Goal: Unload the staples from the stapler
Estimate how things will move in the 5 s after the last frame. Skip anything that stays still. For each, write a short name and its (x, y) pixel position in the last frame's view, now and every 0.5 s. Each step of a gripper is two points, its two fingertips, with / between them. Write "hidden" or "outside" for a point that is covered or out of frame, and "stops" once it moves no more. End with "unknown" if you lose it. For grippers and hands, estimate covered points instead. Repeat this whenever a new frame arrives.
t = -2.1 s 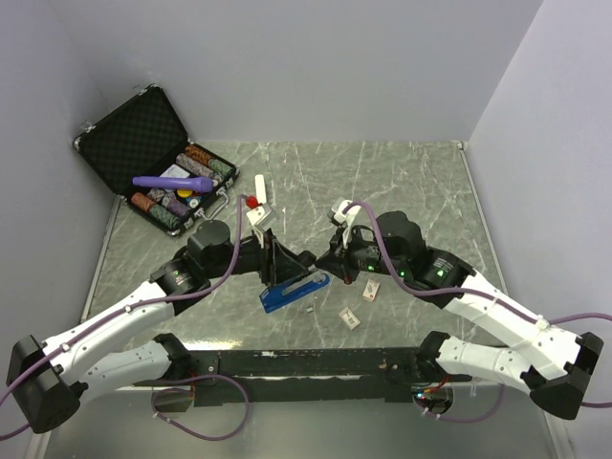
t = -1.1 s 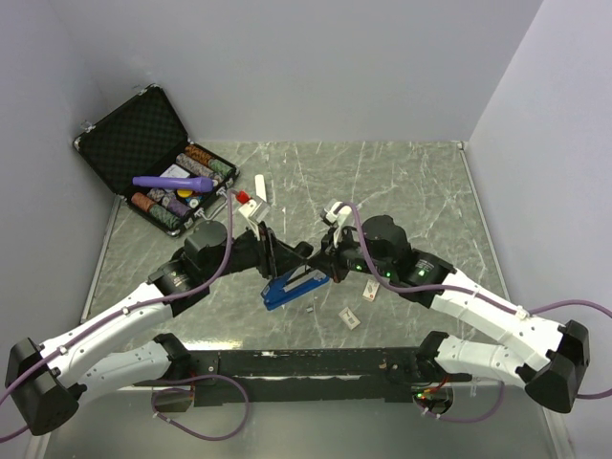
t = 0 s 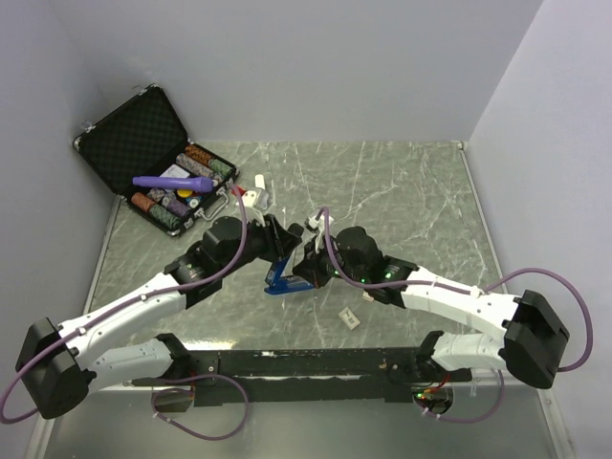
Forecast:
blue stapler: (288, 268) (280, 264) (277, 263) (276, 264) (277, 266) (280, 256) (278, 251) (274, 246) (271, 245) (269, 243) (268, 240)
robot's left gripper: (291, 235)/(299, 237) (283, 224)/(291, 226) (280, 214)/(288, 215) (281, 215)/(289, 215) (282, 217)/(291, 217) (278, 215)/(286, 215) (268, 216)/(276, 216) (263, 208)/(272, 209) (260, 208)/(268, 209) (256, 204)/(264, 205) (254, 201)/(263, 203)
robot's right gripper: (293, 271)/(293, 271) (285, 271)/(285, 271) (277, 286)/(277, 286) (274, 283)/(274, 283) (275, 282)/(275, 282) (292, 267)/(292, 267) (312, 266)/(318, 262) (303, 281)/(315, 273) (297, 275)/(312, 271) (295, 261)/(309, 266) (295, 252)/(305, 259)

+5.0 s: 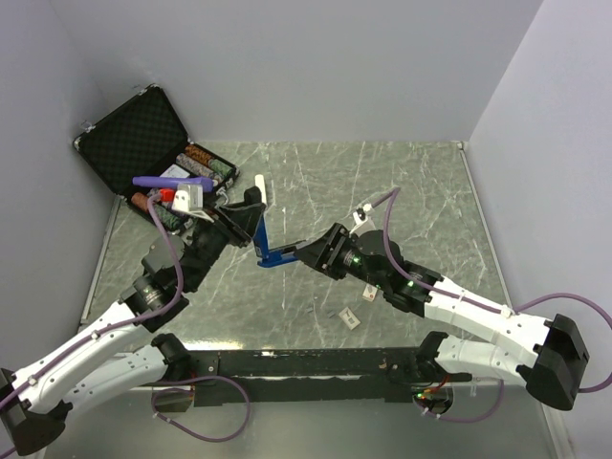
blue stapler: (268, 240) (268, 239) (269, 240) (276, 240) (283, 240) (285, 242) (288, 245) (296, 250) (303, 253) (307, 249) (309, 244)
robot's left gripper: (254, 201)/(263, 202) (255, 202)/(264, 203) (255, 207)/(262, 209) (259, 214)/(266, 216) (268, 219)/(275, 221) (276, 222)/(283, 223) (283, 226)/(290, 228) (289, 231)/(295, 235) (300, 235)/(305, 241) (305, 231)/(309, 236) (307, 231)/(311, 236)
robot's right gripper: (295, 252)/(305, 259) (296, 252)/(302, 257) (298, 247)/(304, 251) (302, 231)/(304, 233) (299, 226)/(299, 226) (290, 230)/(290, 230) (291, 237)/(299, 234) (326, 226)/(331, 224) (317, 231)/(317, 231) (297, 235)/(297, 235) (301, 234)/(301, 234)

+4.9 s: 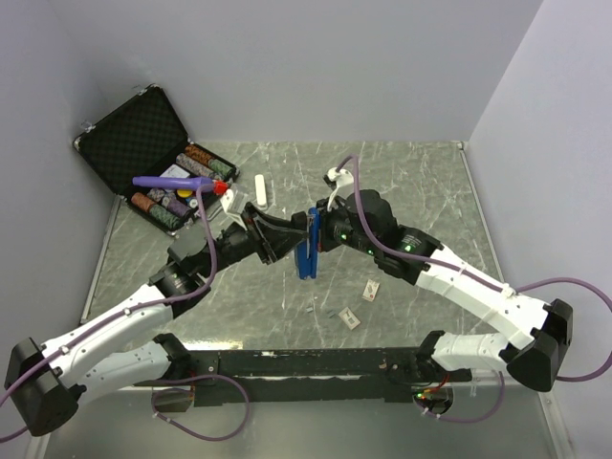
blue stapler: (307, 243) (312, 246) (309, 234) (302, 196) (287, 187) (275, 184) (273, 190) (275, 190) (275, 190) hidden (275, 190)
robot's left gripper: (305, 228)/(310, 234) (308, 234)/(313, 239) (302, 224)/(310, 227) (295, 186)/(304, 185) (281, 175)/(289, 174) (268, 170)/(276, 169) (269, 179)/(276, 178) (271, 176)/(282, 175) (279, 165)/(298, 165) (300, 198)/(320, 202) (295, 235)/(314, 240)
robot's right gripper: (298, 232)/(298, 232) (310, 233)/(310, 233) (347, 225)/(347, 225) (343, 239)/(343, 239) (341, 246)/(341, 246) (336, 247)/(336, 247) (334, 249)/(336, 248) (330, 250)/(340, 248) (331, 250)/(346, 246) (339, 272)/(354, 268) (334, 306)/(345, 302)

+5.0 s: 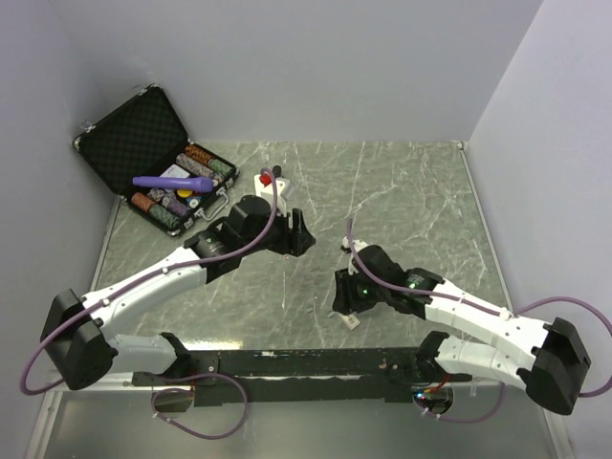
small white staple tray: (350, 318) hidden hidden hidden hidden hidden hidden (345, 297) hidden hidden hidden
robot's left gripper: (294, 234)/(314, 240) (291, 235)/(311, 241) (291, 237)/(310, 243) (291, 236)/(310, 243) (291, 236)/(310, 243) (291, 237)/(310, 243) (290, 237)/(309, 243) (288, 234)/(307, 240) (256, 220)/(278, 227) (252, 225)/(276, 233) (251, 226)/(275, 234)
robot's right gripper: (334, 308)/(344, 304) (343, 336)/(349, 334) (349, 343)/(358, 341) (350, 334)/(360, 332) (350, 319)/(361, 317) (348, 310)/(359, 306) (340, 296)/(352, 290) (329, 294)/(342, 287) (327, 324)/(339, 317) stops

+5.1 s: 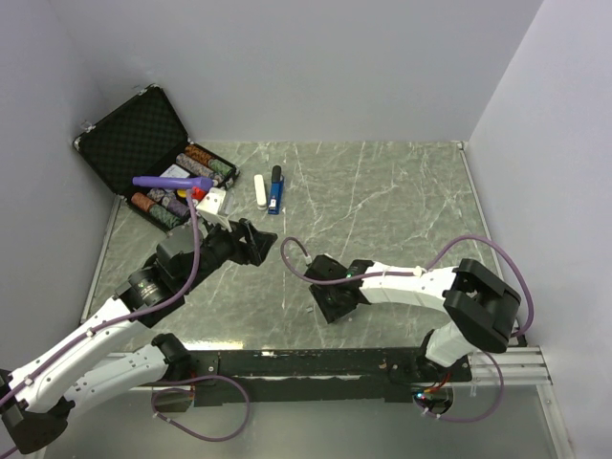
robot's right gripper: (328, 319)/(337, 314) (331, 317)/(335, 315) (329, 319)/(337, 314) (329, 315)/(339, 308) (328, 313)/(339, 306) (324, 311)/(335, 303) (323, 309)/(335, 301) (322, 306)/(333, 299) (321, 307)/(331, 300) (319, 310)/(329, 303) (319, 315)/(330, 307)

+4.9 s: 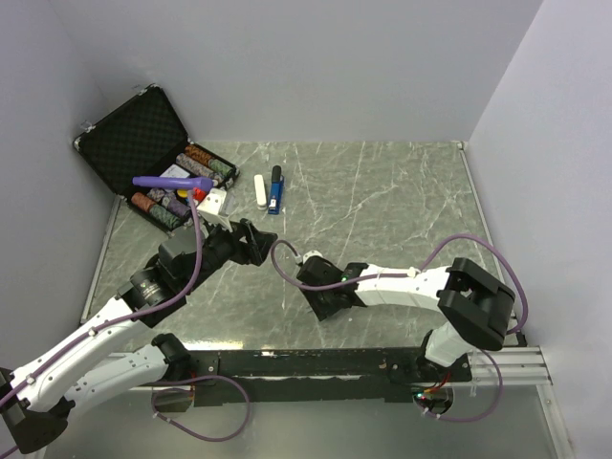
robot's left gripper: (251, 226)/(275, 234) (249, 225)/(274, 234) (249, 225)/(273, 233) (249, 225)/(273, 233) (249, 225)/(273, 233) (249, 225)/(274, 233) (249, 225)/(273, 233) (248, 225)/(273, 233) (234, 223)/(259, 230) (228, 222)/(254, 227) (229, 222)/(255, 227)
robot's right gripper: (319, 314)/(330, 307) (322, 312)/(329, 308) (328, 312)/(331, 311) (339, 303)/(342, 302) (343, 296)/(346, 294) (342, 294)/(346, 293) (340, 295)/(345, 294) (338, 295)/(347, 292) (318, 302)/(329, 296) (305, 312)/(318, 304) (304, 313)/(317, 306)

